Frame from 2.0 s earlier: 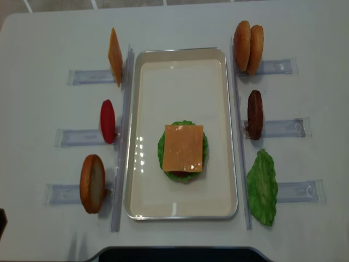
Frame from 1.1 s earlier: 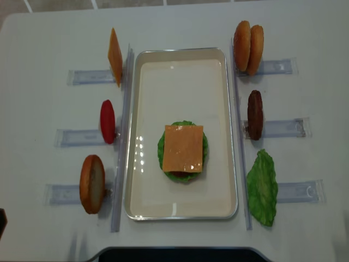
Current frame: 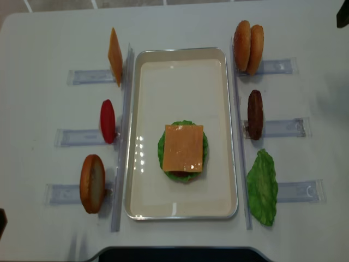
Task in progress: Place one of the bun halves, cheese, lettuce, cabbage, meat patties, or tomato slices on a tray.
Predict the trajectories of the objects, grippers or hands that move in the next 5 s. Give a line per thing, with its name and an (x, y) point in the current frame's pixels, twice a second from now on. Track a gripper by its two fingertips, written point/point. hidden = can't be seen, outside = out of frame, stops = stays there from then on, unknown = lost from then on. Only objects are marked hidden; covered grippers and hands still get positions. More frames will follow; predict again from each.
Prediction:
right gripper: (338, 27)/(348, 26) outside outside outside outside (237, 19)/(264, 19) (231, 31)/(257, 32) (229, 33)/(254, 34) (227, 34)/(253, 35) (227, 39)/(252, 40) (232, 40)/(249, 41)

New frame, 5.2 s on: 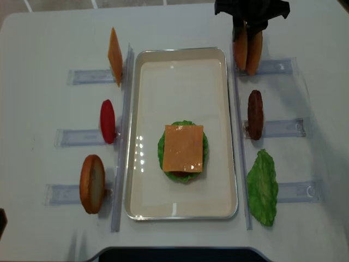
sesame top bun half: (240, 45) (237, 32) (234, 18) (228, 16) (212, 55) (195, 95) (177, 119) (169, 133) (170, 137) (171, 139) (172, 140)
right gripper: (234, 41)/(249, 41) outside outside outside outside (193, 94)/(204, 102) (178, 111)/(189, 118) (170, 124)/(181, 130) (170, 128)/(181, 134) (171, 130)/(182, 136) (172, 131)/(183, 136)

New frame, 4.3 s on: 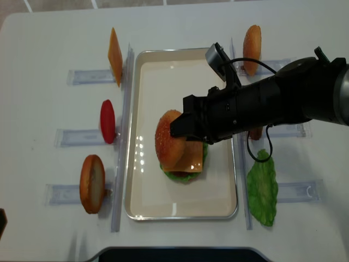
sesame top bun half: (171, 139) (172, 140) (173, 140) (173, 141) (173, 141) (173, 141) (173, 141) (173, 142) (173, 142) (175, 143) (177, 144)
right gripper: (171, 130)/(182, 135) (172, 131)/(183, 136) (173, 131)/(184, 137) (173, 132)/(184, 137) (173, 132)/(184, 137) (172, 132)/(184, 137) (172, 131)/(185, 138) (172, 131)/(187, 139) (171, 131)/(189, 140) (172, 132)/(192, 142) (172, 134)/(195, 143)

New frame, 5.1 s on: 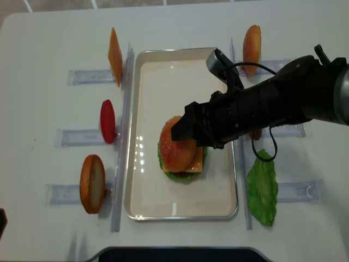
right gripper: (172, 134)/(195, 144) (176, 128)/(199, 135) (180, 121)/(203, 126) (191, 94)/(215, 96) (230, 58)/(256, 59) (276, 49)/(301, 49) (317, 54)/(337, 54) (329, 88)/(348, 88) outside outside outside

